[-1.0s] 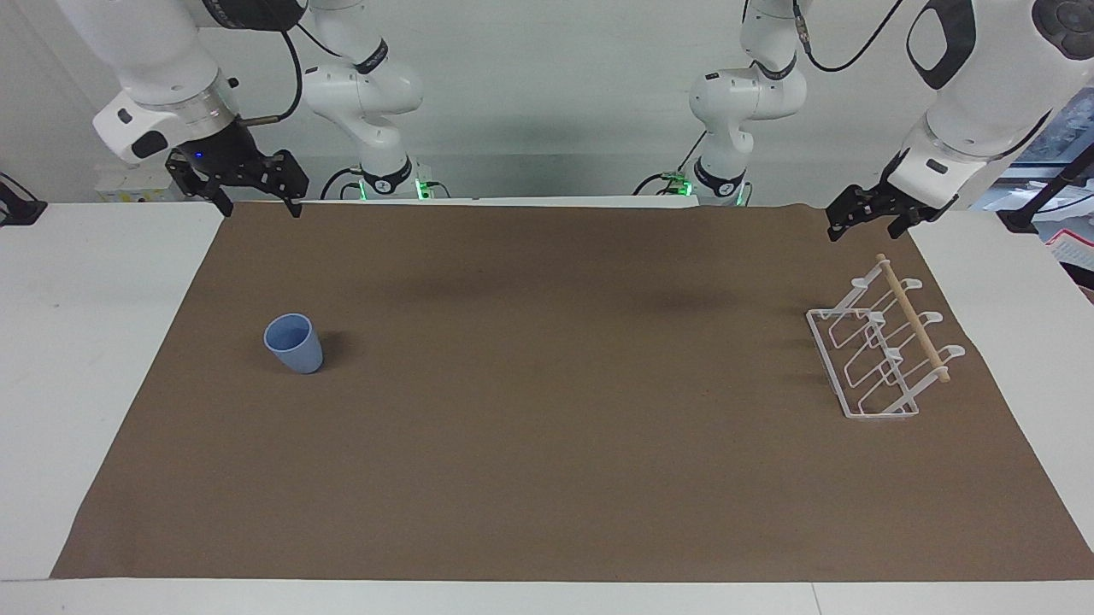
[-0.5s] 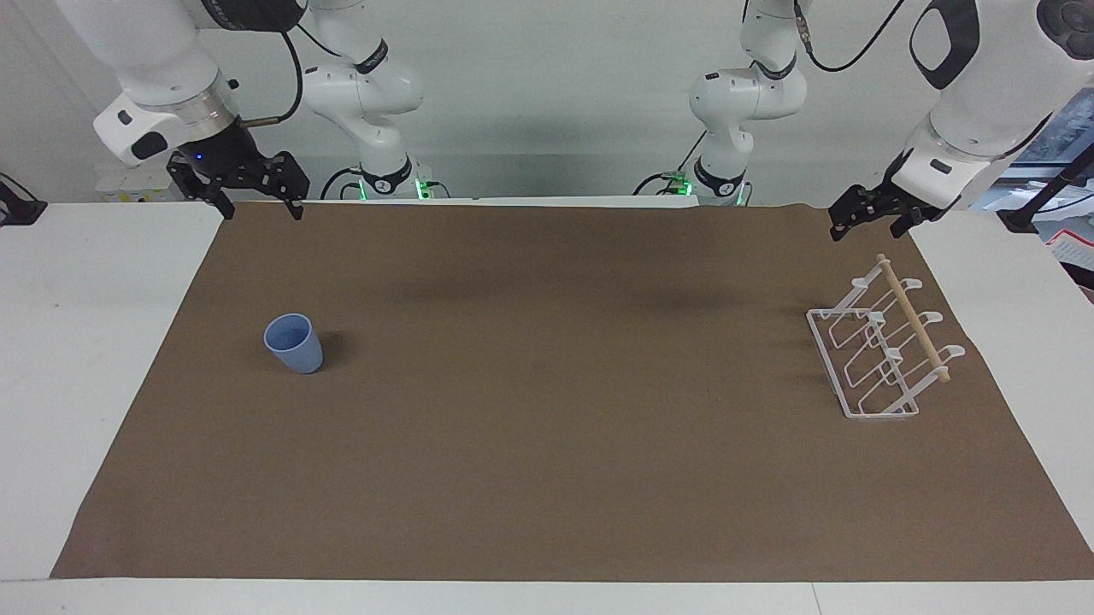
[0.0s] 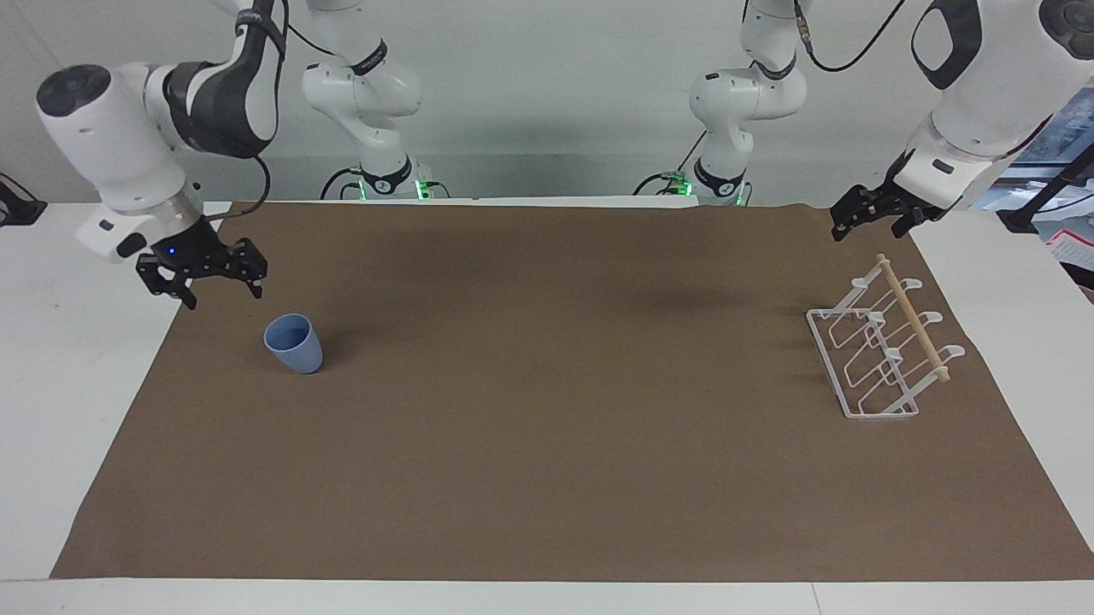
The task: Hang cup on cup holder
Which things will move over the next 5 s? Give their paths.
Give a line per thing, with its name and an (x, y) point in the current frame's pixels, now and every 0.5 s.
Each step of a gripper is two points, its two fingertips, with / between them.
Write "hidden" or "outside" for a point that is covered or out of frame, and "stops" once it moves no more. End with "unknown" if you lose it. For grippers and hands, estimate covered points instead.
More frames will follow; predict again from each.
blue plastic cup: (294, 343) (294, 343) (295, 343) (312, 336) (392, 309) (515, 275) (603, 251) (643, 240) (646, 239) (646, 239) (689, 266)
robot's left gripper: (839, 234)/(895, 231) (839, 234)/(895, 231) (839, 234)/(895, 231) (839, 234)/(895, 231) (829, 238)/(876, 226) (774, 253)/(789, 217) (725, 254)/(711, 208) (680, 263)/(666, 214) (655, 268)/(645, 223) (651, 267)/(643, 228) (697, 287)/(687, 251)
robot's right gripper: (197, 305)/(258, 295) (234, 336)/(285, 325) (261, 353)/(299, 344) (289, 346)/(291, 346) (363, 324)/(365, 323) (513, 284)/(514, 283) (605, 262)/(606, 261) (636, 247)/(637, 247) (641, 249)/(642, 248) (635, 252)/(640, 250) (469, 316)/(507, 299)

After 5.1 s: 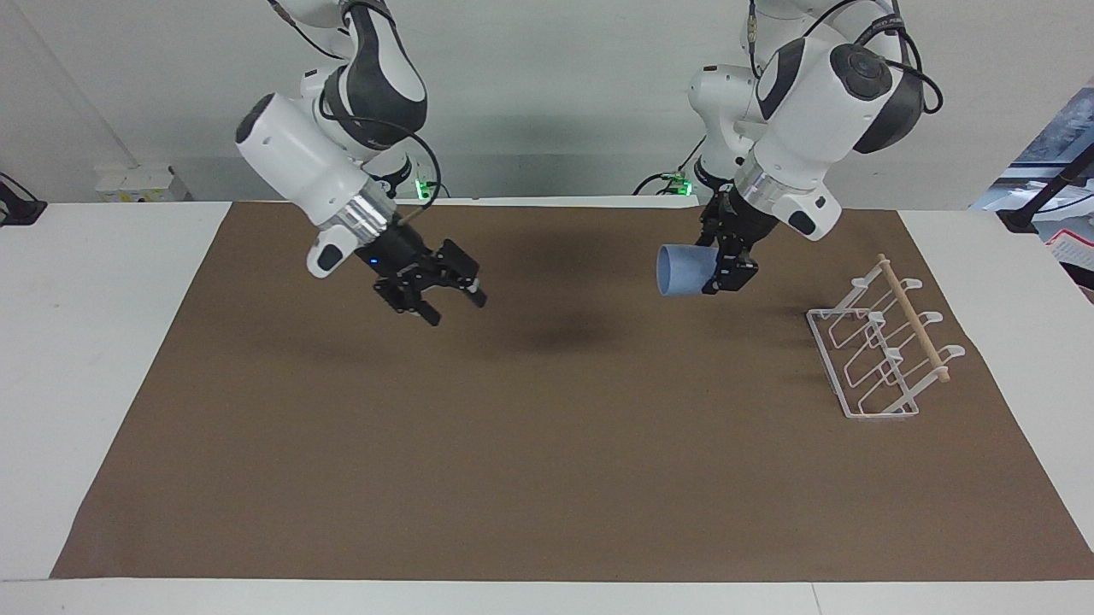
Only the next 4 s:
blue plastic cup: (694, 270) (831, 285) (888, 290) (902, 323) (899, 348) (872, 367) stops
robot's left gripper: (710, 290)/(701, 254) (849, 304)/(843, 266) (901, 312)/(893, 271) (913, 346)/(900, 306) (909, 369)/(897, 327) (940, 379)/(921, 328) (920, 319)/(933, 265) (840, 281)/(891, 252) (853, 224)/(910, 215)
robot's right gripper: (440, 321)/(482, 304) (274, 253)/(335, 249) (249, 223)/(312, 220) (244, 205)/(305, 204) (245, 206)/(307, 205) (214, 210)/(275, 212) stops

